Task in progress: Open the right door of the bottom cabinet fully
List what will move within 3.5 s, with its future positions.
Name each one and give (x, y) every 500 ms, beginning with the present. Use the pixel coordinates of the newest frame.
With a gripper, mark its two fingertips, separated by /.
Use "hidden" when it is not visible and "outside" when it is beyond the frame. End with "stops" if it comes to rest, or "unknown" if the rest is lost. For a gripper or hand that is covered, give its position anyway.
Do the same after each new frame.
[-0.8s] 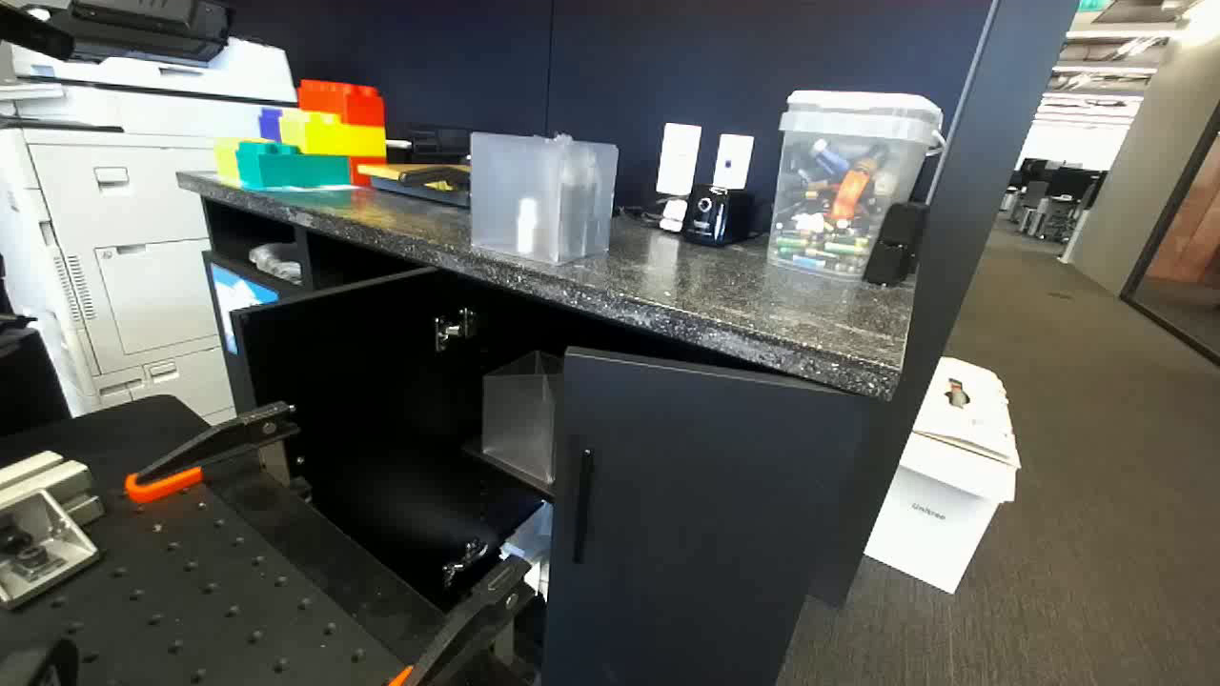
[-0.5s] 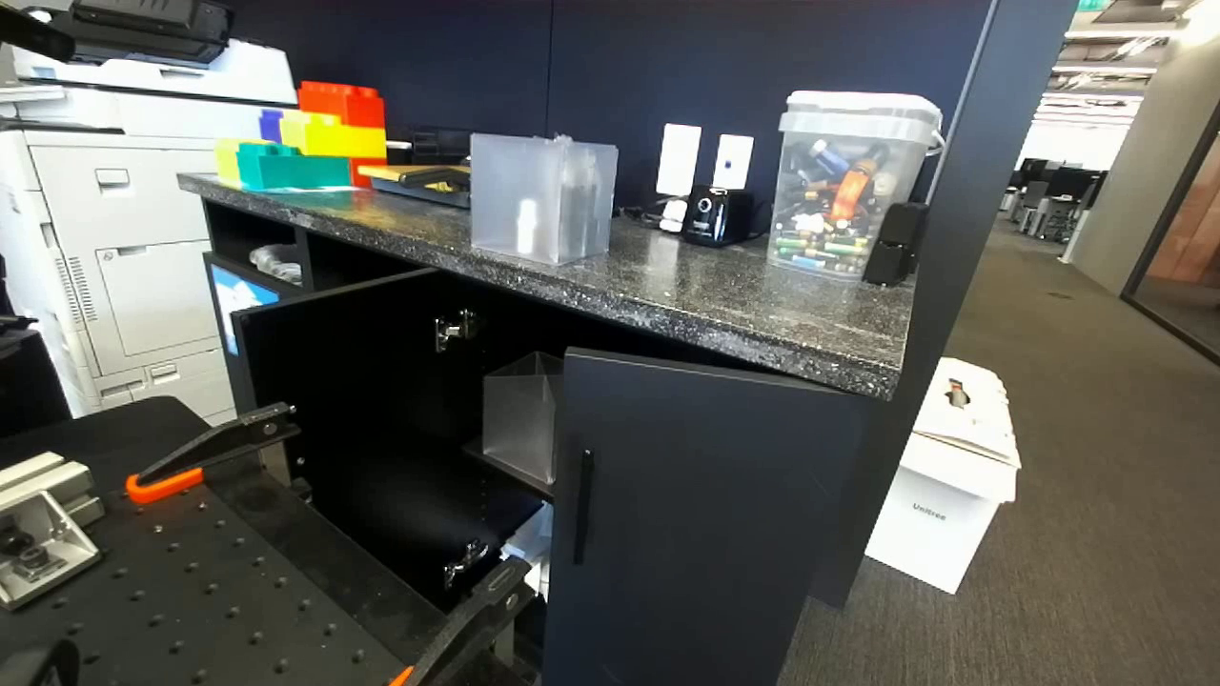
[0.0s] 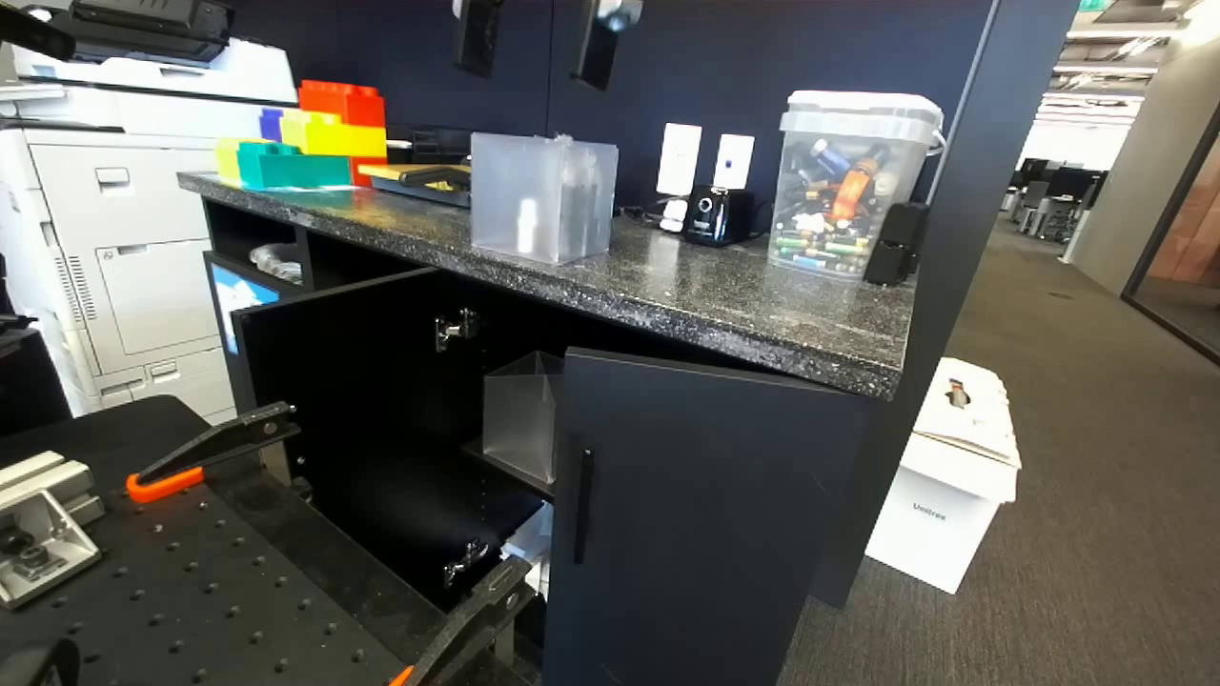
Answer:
black cabinet door with handle: (688, 520) (688, 520) (688, 520) (688, 520) (687, 523) (711, 549) stops
gripper: (590, 79)/(478, 73) (590, 190)/(535, 161) (580, 285)/(536, 254) (581, 333)/(539, 301) (591, 379)/(552, 345) (557, 459)/(512, 416) (576, 633)/(521, 556) (569, 515)/(511, 460)

